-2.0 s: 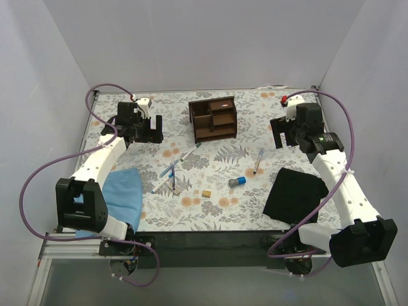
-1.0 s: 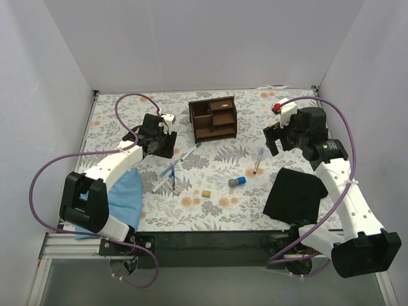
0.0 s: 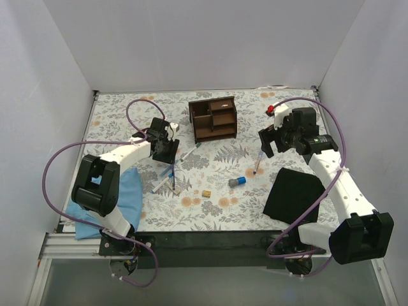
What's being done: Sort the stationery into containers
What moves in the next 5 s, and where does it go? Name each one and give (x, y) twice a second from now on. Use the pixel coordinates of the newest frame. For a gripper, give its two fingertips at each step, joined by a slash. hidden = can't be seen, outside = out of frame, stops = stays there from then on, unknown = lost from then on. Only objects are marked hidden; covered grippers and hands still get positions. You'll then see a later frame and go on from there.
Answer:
dark purple pen: (173, 177) (174, 176) (174, 176) (174, 176) (171, 175) (168, 172) (179, 138) (183, 135) (185, 136) (203, 102) (204, 97)
light blue pen: (170, 168) (168, 168) (168, 168) (168, 168) (171, 168) (172, 166) (184, 126) (201, 161) (208, 177) stops
robot's left gripper: (166, 161)/(174, 163) (170, 161)/(176, 162) (168, 161)/(175, 163) (170, 162)/(176, 163) (171, 164)/(176, 165) (173, 165)/(176, 166) (185, 123)/(188, 124) (191, 119)/(193, 120) (192, 120)/(195, 122) (210, 83)/(213, 85) (210, 78)/(213, 80)
robot's right gripper: (262, 148)/(280, 137) (261, 149)/(278, 138) (261, 149)/(278, 138) (261, 150)/(279, 139) (261, 150)/(279, 139) (259, 144)/(276, 132) (261, 141)/(278, 130) (263, 136)/(281, 125) (263, 137)/(281, 126) stops

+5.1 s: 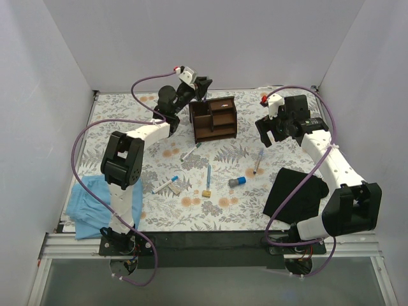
dark purple pen: (205, 96) (205, 103) (206, 106) stops
white marker with green cap: (191, 152) (191, 152) (191, 152) (191, 152) (191, 152) (191, 152) (194, 154) (192, 155) (202, 127) (205, 100) (204, 90)
robot's left gripper: (210, 78)/(212, 80) (209, 87)/(212, 89) (201, 83)/(213, 91) (183, 103)/(194, 114) (189, 142)/(195, 147) (190, 146)/(196, 150) (194, 150)/(199, 153) (195, 151)/(197, 152) (204, 120)/(205, 122) (206, 94)/(208, 96) (205, 87)/(207, 88)

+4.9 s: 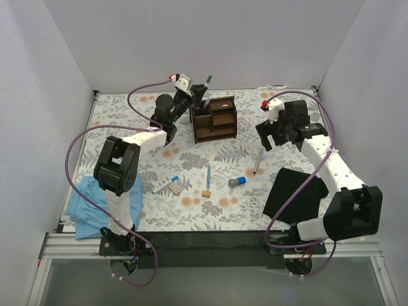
light blue pen: (208, 177) (208, 177) (208, 177) (208, 177) (208, 177) (208, 177) (208, 177) (208, 177) (205, 174) (205, 150) (203, 91)
white marker with green cap: (204, 88) (205, 94) (202, 108) (201, 109) (201, 109) (201, 109) (201, 109) (201, 109) (201, 109) hidden (201, 109)
robot's left gripper: (205, 86)/(207, 87) (206, 92)/(208, 93) (202, 90)/(210, 94) (176, 77)/(193, 85) (189, 140)/(196, 142) (196, 161)/(206, 164) (203, 173)/(212, 177) (207, 170)/(213, 173) (209, 171)/(211, 173) (210, 146)/(212, 147) (208, 82)/(210, 84)
robot's right gripper: (263, 143)/(280, 132) (263, 144)/(280, 133) (263, 144)/(280, 133) (262, 145)/(279, 134) (260, 144)/(277, 134) (260, 151)/(277, 140) (261, 156)/(279, 145) (262, 160)/(280, 149) (263, 160)/(281, 149) (263, 152)/(281, 141) (264, 146)/(282, 135)

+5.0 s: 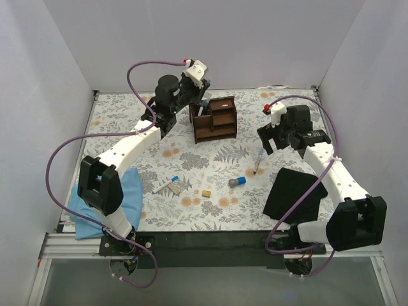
light blue pen: (203, 91) (206, 89) (203, 94) (201, 101) (201, 107) stops
white marker with blue cap: (165, 185) (165, 185) (165, 185) (165, 185) (165, 185) (165, 185) (165, 185) (165, 185) (181, 138) (196, 97) (204, 99)
robot's left gripper: (208, 82)/(210, 84) (210, 80)/(212, 81) (205, 84)/(208, 85) (202, 93)/(204, 94) (194, 87)/(209, 96) (179, 115)/(190, 128) (172, 166)/(179, 174) (170, 175)/(175, 181) (180, 162)/(181, 164) (200, 85)/(202, 87) (209, 84)/(211, 86)
robot's right gripper: (264, 146)/(282, 135) (264, 143)/(282, 132) (263, 144)/(281, 132) (263, 142)/(280, 131) (260, 140)/(277, 129) (258, 142)/(275, 131) (258, 146)/(275, 136) (258, 149)/(275, 138) stops

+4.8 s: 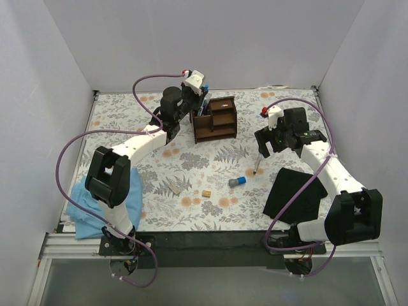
white marker with blue cap: (201, 99) (206, 97) (209, 99) (208, 108) (207, 113) stops
thin pen with pale blue cap: (258, 161) (258, 161) (258, 161) (258, 161) (258, 161) (258, 161) (259, 161) (263, 157) (261, 143) (238, 114) (212, 100)
robot's left gripper: (205, 89)/(208, 90) (213, 85)/(215, 86) (212, 88)/(214, 89) (209, 100)/(212, 101) (186, 81)/(203, 88) (160, 84)/(178, 90) (161, 91)/(178, 97) (160, 92)/(178, 98) (160, 88)/(177, 95) (152, 99)/(171, 102) (148, 110)/(167, 114)
robot's right gripper: (260, 150)/(277, 140) (260, 148)/(277, 138) (259, 147)/(276, 137) (258, 145)/(275, 135) (258, 146)/(276, 143) (260, 148)/(274, 150) (260, 151)/(270, 153) (263, 150)/(263, 150) (264, 129)/(264, 129) (231, 93)/(231, 93) (204, 87)/(204, 87)

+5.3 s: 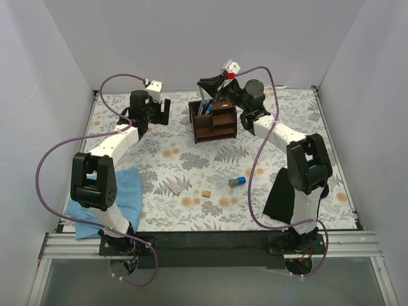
thin pen with pale blue cap: (203, 98) (201, 103) (198, 107) (198, 107) (198, 107) (198, 107) (198, 107) (198, 107) (198, 107) (198, 107) hidden
robot's left gripper: (151, 111)/(169, 115) (152, 111)/(169, 114) (150, 109)/(167, 112) (149, 106)/(167, 111) (150, 114)/(167, 126) (216, 128)/(222, 147) (243, 165)/(247, 182) (238, 169)/(242, 184) (238, 171)/(242, 184) (238, 175)/(240, 180) (229, 142)/(233, 147)
robot's right gripper: (200, 80)/(200, 80) (200, 86)/(200, 86) (195, 92)/(200, 87) (203, 87)/(210, 81) (227, 121)/(232, 108) (266, 124)/(277, 117) (285, 141)/(298, 138) (282, 150)/(295, 148) stops

